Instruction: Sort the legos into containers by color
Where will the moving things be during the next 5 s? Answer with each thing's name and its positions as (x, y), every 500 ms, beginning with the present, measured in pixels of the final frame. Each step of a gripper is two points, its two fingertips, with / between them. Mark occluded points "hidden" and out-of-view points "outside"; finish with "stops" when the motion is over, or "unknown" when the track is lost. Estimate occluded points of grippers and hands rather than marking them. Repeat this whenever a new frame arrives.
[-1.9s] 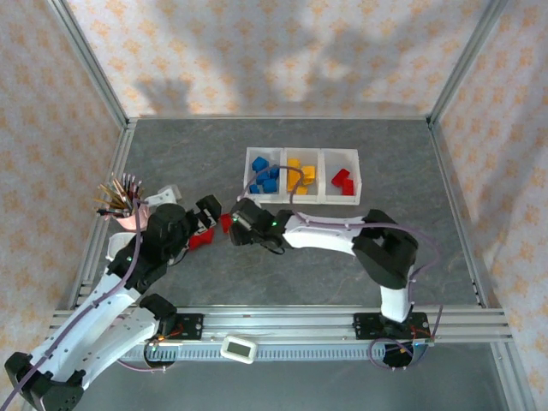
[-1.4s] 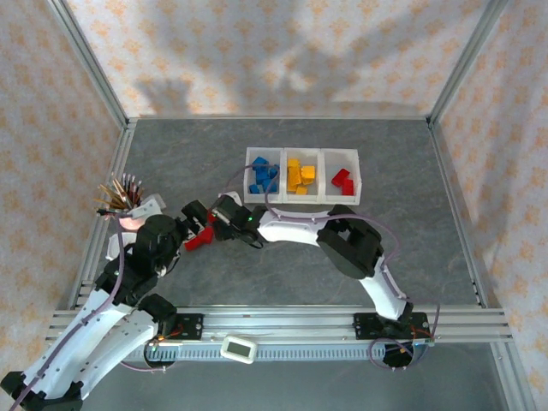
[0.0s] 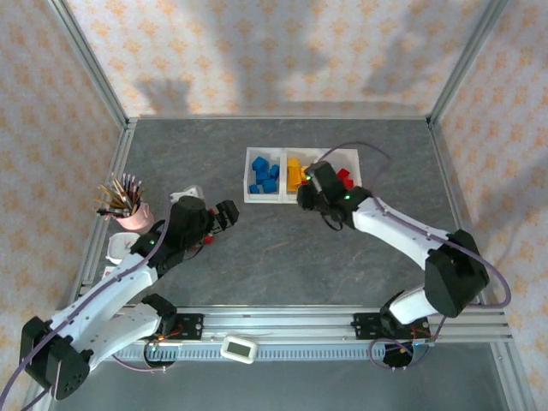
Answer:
robot's left gripper: (206, 219)/(232, 207) (235, 210)/(261, 201) (237, 206)/(263, 198) (228, 200)/(255, 192) (200, 213)/(226, 202) (181, 222)/(206, 207) (164, 228)/(189, 210) (161, 230)/(185, 210) (163, 230)/(187, 211) (174, 225)/(199, 208) (207, 212)/(233, 202)
robot's right gripper: (302, 195)/(311, 195) (337, 174)/(346, 176) (337, 166)/(348, 169) (319, 165)/(331, 168) (263, 206)/(279, 203) (221, 214)/(241, 209) (204, 213)/(224, 206) (206, 217)/(223, 210) (214, 215)/(221, 211) (242, 207)/(250, 204) (319, 176)/(328, 178)

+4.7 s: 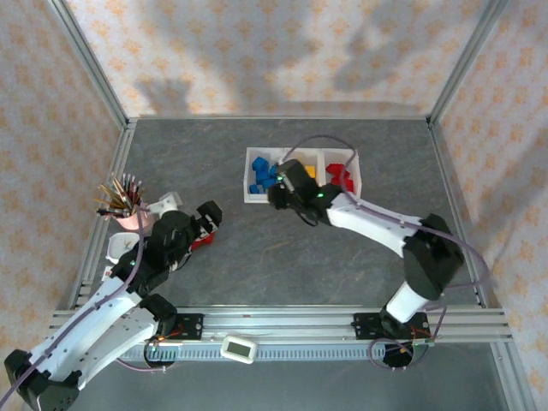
robot's left gripper: (188, 220)/(213, 205) (217, 204)/(242, 195) (222, 200)/(248, 191) (220, 199)/(246, 190) (204, 207)/(230, 197) (178, 219)/(205, 204) (156, 231)/(179, 211) (153, 233)/(176, 212) (153, 233)/(176, 212) (166, 224)/(192, 206) (200, 209)/(227, 198)
robot's right gripper: (272, 193)/(281, 191) (337, 170)/(345, 172) (337, 162)/(350, 166) (316, 168)/(332, 170) (261, 208)/(279, 204) (222, 230)/(242, 223) (205, 243)/(224, 230) (200, 239)/(215, 225) (203, 236)/(211, 228) (244, 208)/(255, 203) (323, 166)/(335, 169)

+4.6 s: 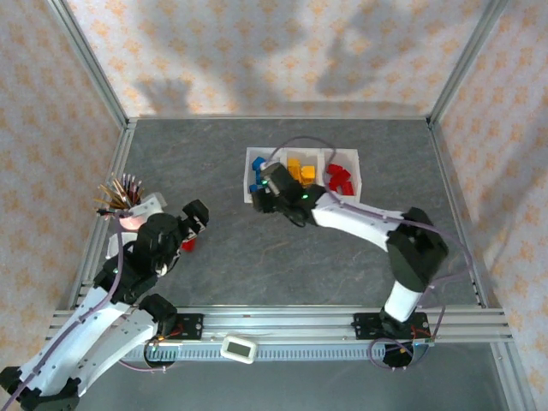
red lego brick: (188, 242) (188, 242) (188, 242) (188, 242) (188, 242) (188, 242) hidden hidden hidden (256, 198) hidden
robot's left gripper: (172, 220)/(199, 204) (203, 208)/(230, 197) (205, 204)/(232, 193) (201, 203)/(228, 193) (178, 215)/(205, 201) (149, 226)/(175, 206) (141, 229)/(167, 208) (141, 229)/(167, 208) (145, 228)/(172, 207) (182, 205)/(209, 191) (223, 191)/(249, 182)
robot's right gripper: (258, 198)/(269, 194) (328, 163)/(340, 166) (331, 153)/(346, 158) (312, 158)/(331, 161) (245, 206)/(265, 201) (193, 245)/(213, 234) (178, 245)/(195, 234) (180, 241)/(190, 234) (192, 239)/(199, 234) (263, 186)/(270, 185) (343, 161)/(349, 163)

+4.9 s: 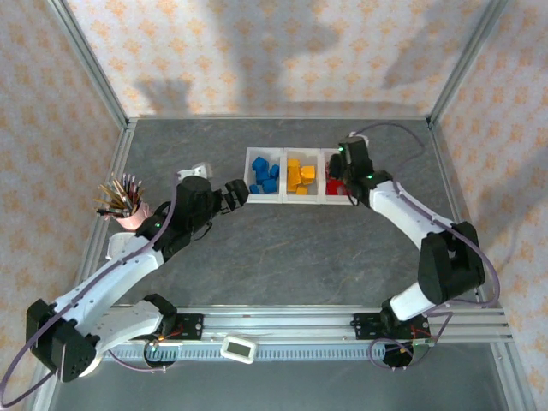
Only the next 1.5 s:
robot's left gripper: (215, 195)/(242, 185) (225, 184)/(252, 176) (167, 192)/(197, 183) (156, 194)/(187, 188)
robot's right gripper: (334, 162)/(340, 164) (336, 156)/(359, 163) (395, 184)/(423, 201) (381, 185)/(410, 196)

